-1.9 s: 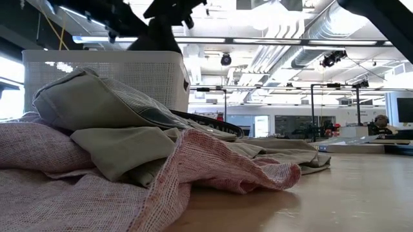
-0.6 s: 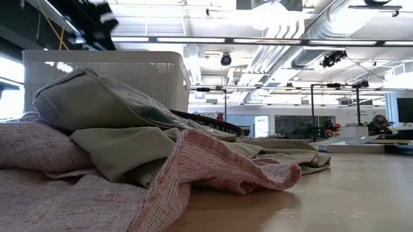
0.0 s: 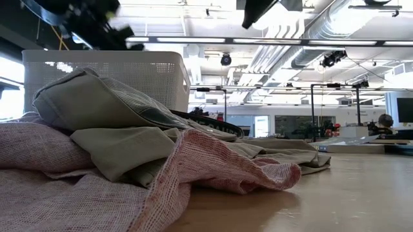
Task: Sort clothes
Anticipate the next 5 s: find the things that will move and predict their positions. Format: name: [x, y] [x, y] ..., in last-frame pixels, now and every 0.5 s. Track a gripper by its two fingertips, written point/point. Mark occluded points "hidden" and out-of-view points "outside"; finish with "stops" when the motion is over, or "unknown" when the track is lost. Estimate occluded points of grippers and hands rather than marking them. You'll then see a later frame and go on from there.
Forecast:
khaki garment: [165, 132] [165, 132] [165, 132] [165, 132] [165, 132] [173, 130] [181, 129] [190, 45] [156, 16] [132, 61] [127, 71]
pink woven garment: [123, 175] [123, 175] [123, 175] [123, 175] [123, 175] [134, 176] [145, 177] [158, 169] stops
left gripper: [132, 79]/[128, 81] [122, 92]/[118, 93] [135, 56]/[132, 58] [141, 23]/[139, 26] [139, 12]/[137, 15] [138, 13]/[136, 16] [138, 14]/[136, 17] outside outside outside [127, 3]/[125, 6]
right gripper: [243, 26]/[247, 29] [241, 26]/[245, 30] [244, 21]/[248, 23] [234, 46]/[238, 53] [213, 95]/[218, 108] [218, 117]/[224, 125] [224, 139]/[229, 141] outside outside [123, 46]/[125, 50] [149, 46]/[154, 52]

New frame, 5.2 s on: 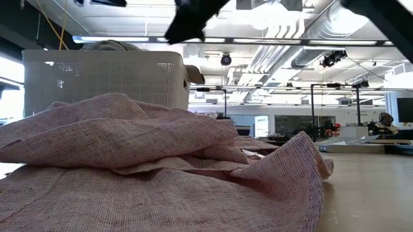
left gripper: [127, 3]/[125, 6] [172, 23]/[169, 26] [159, 73]/[152, 75] [143, 96]/[136, 97] [126, 100]/[120, 100] [114, 103]/[108, 103] [119, 105]/[114, 105] [130, 92]/[125, 92] [144, 51]/[141, 53] [152, 43]/[145, 46] [158, 94]/[142, 95]
right gripper: [165, 37]/[170, 44] [219, 43]/[223, 45] [249, 58]/[254, 60] [259, 58]/[264, 60] [257, 47]/[262, 50] [255, 39]/[260, 42] [254, 39]/[259, 41] [254, 39]/[259, 42] [255, 39]/[260, 42] [255, 39]/[260, 42] outside

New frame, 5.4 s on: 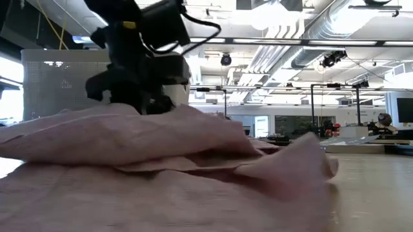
pink woven garment: [163, 171] [166, 169] [166, 121] [171, 39] [127, 23] [147, 34] [142, 50] hidden hidden hidden hidden
left gripper: [163, 134]/[139, 135] [158, 120]/[148, 121] outside outside outside outside [122, 30]/[117, 30] [114, 71]/[109, 71] [110, 88]/[97, 88] [119, 65]/[109, 65] [130, 60]/[126, 61]

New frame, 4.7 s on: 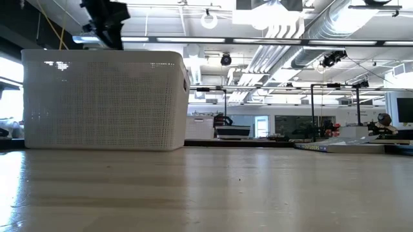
left gripper: [124, 54]/[119, 55] [134, 63]/[130, 65] [144, 72]/[140, 74] [122, 80]/[118, 81] [94, 98]/[89, 99] [98, 89]/[93, 90] [121, 79]/[116, 80] [125, 91]/[120, 93] [130, 66]/[125, 67] [123, 34]/[120, 36] [117, 2]/[116, 5]

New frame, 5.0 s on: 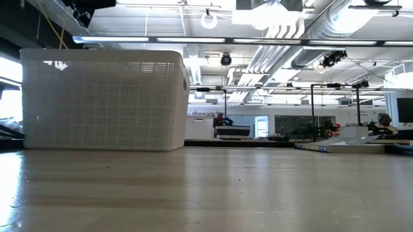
left gripper: [117, 2]/[116, 5] [120, 19]/[119, 23] [112, 31]/[111, 35] [103, 20]/[102, 25] [103, 9]/[101, 13] [118, 27]/[117, 31] [121, 16]/[119, 20] [119, 28]/[117, 33] [126, 49]/[125, 54] [112, 60]/[111, 65] [109, 61]/[107, 66]
right gripper: outside [309, 8]/[309, 13] [321, 3]/[321, 7] [327, 2]/[327, 6] [325, 5]/[325, 10] [323, 7]/[323, 12] [323, 7]/[323, 12] [323, 8]/[323, 13] [323, 8]/[323, 14] [324, 15]/[324, 21] [327, 24]/[327, 29]

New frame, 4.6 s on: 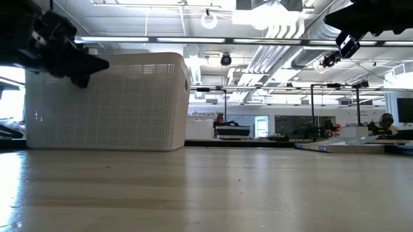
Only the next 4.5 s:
left gripper: [110, 63]/[108, 68] [109, 61]/[107, 66] [107, 59]/[106, 64] [106, 60]/[105, 65] [104, 56]/[104, 62] [102, 49]/[101, 55] [99, 43]/[99, 48] stops
right gripper: [325, 17]/[325, 22] [328, 25]/[328, 30] [330, 34]/[330, 39] [330, 44]/[330, 49] [330, 48]/[330, 53] stops

